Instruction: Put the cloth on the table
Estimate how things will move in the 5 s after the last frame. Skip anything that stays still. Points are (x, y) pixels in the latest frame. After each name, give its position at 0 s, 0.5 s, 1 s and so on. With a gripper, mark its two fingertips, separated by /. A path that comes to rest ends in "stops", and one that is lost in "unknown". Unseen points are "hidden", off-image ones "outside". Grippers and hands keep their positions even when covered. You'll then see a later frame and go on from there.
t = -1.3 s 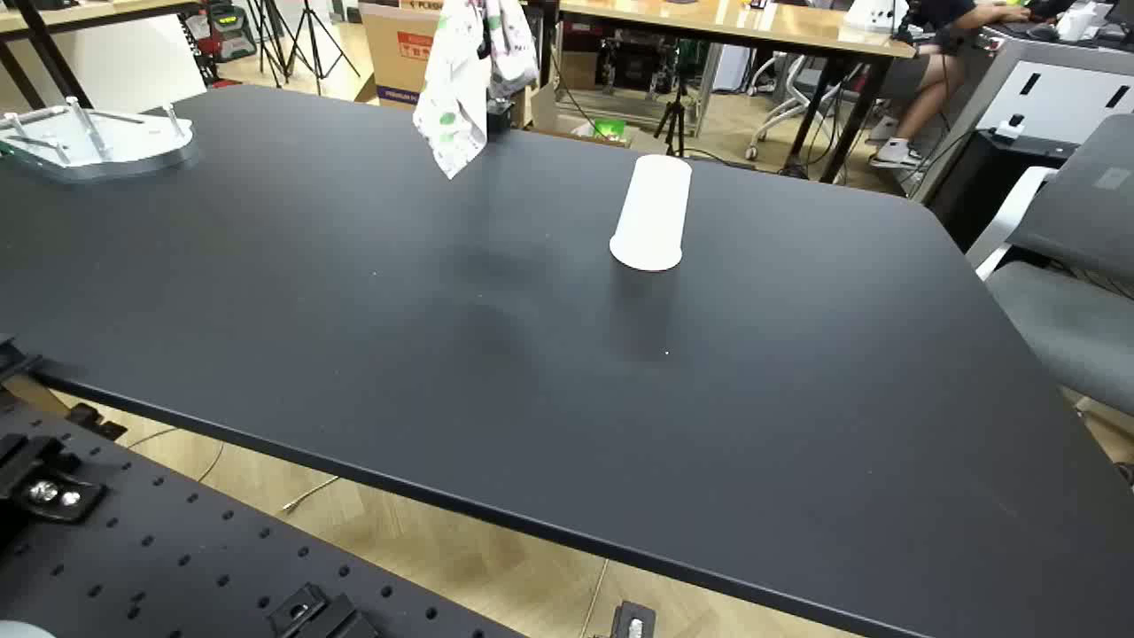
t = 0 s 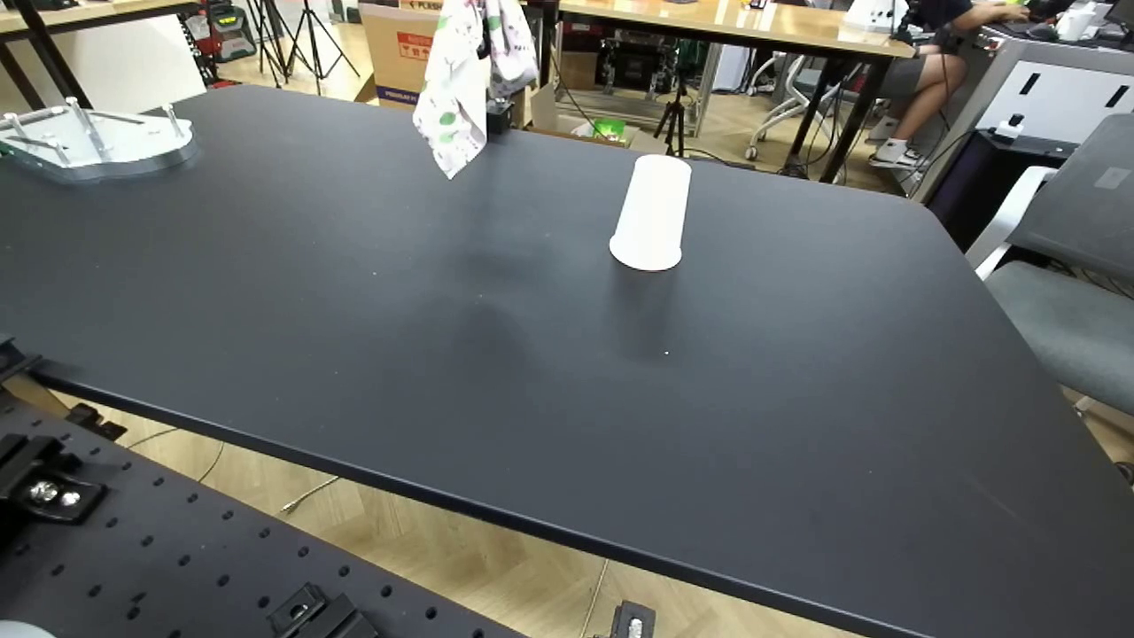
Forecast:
white patterned cloth: (470, 74) (470, 74) (470, 74) (471, 73) (480, 71) (537, 40) (594, 48) (642, 62) (642, 119) (610, 206) (579, 227)
black robot gripper: outside outside outside outside outside outside outside outside (657, 21)/(674, 24) (662, 26)/(681, 29) (680, 20)/(689, 21)

